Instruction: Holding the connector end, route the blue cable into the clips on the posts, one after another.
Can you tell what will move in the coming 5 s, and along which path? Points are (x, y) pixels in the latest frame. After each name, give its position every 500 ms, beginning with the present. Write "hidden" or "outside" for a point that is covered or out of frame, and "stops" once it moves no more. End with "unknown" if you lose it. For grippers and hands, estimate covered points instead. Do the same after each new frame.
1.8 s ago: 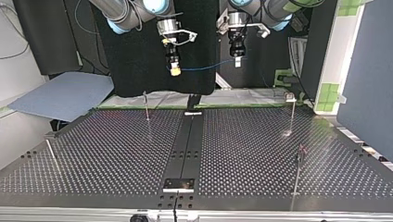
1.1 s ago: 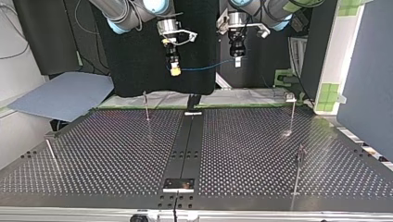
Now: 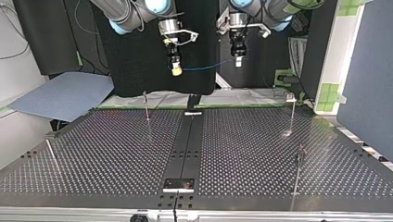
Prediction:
blue cable: (223, 62) (229, 58) (227, 60) (230, 66) (237, 77) (245, 90) (254, 101) (264, 111) (273, 120) (278, 122) (284, 128)
robot's left gripper: (237, 64) (239, 61) (240, 62) (247, 67) (252, 74) (262, 92) (284, 105) (297, 118) (305, 125) (310, 128) (319, 136)
robot's right gripper: (177, 70) (185, 57) (178, 63) (175, 81) (176, 99) (187, 108) (193, 116) (197, 123) (200, 131) (202, 133) (205, 135)

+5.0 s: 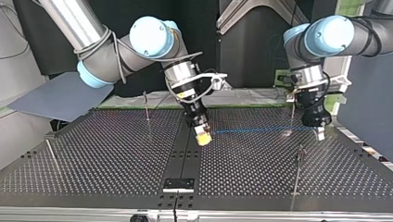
blue cable: (284, 128) (289, 132) (291, 133) (291, 137) (291, 141) (291, 143) stops
robot's left gripper: (319, 136) (328, 144) (328, 145) (328, 151) (329, 155) (330, 161) (323, 160) (330, 165) (332, 170) (322, 167) (328, 179)
robot's right gripper: (205, 135) (214, 135) (221, 135) (221, 133) (216, 137) (218, 140) (216, 141) (214, 143) (216, 145) (217, 145) (214, 149)

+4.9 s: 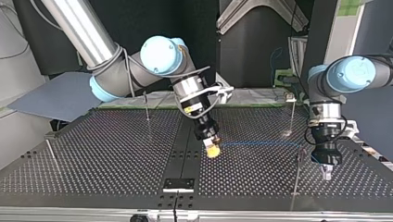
blue cable: (291, 144) (291, 155) (290, 156) (289, 155) (289, 155) (289, 154) (289, 154) (289, 155) (288, 153) (287, 149) (287, 147)
robot's left gripper: (326, 176) (327, 179) (330, 178) (328, 179) (322, 178) (328, 175) (322, 170) (330, 163) (315, 152) (315, 143) (311, 135)
robot's right gripper: (215, 148) (206, 154) (199, 156) (203, 159) (203, 159) (203, 159) (202, 159) (202, 159) stops

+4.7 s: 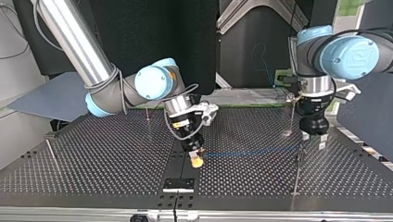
robot's left gripper: (313, 141) (313, 130) (295, 118) (290, 121) (297, 126) (305, 132) (309, 134) (308, 134) (297, 136) (289, 142) (284, 143)

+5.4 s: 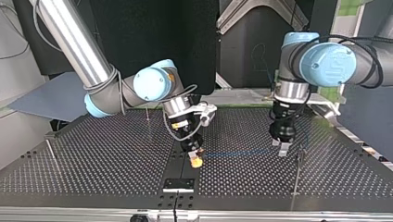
robot's left gripper: (278, 147) (276, 156) (268, 153) (266, 153) (269, 155) (270, 156) (261, 154) (247, 147) (235, 135) (225, 127) (221, 120)
robot's right gripper: (199, 158) (199, 157) (200, 157) (201, 156) (201, 156) (201, 156) (201, 150) (203, 139) (196, 128) (192, 118) (186, 112)

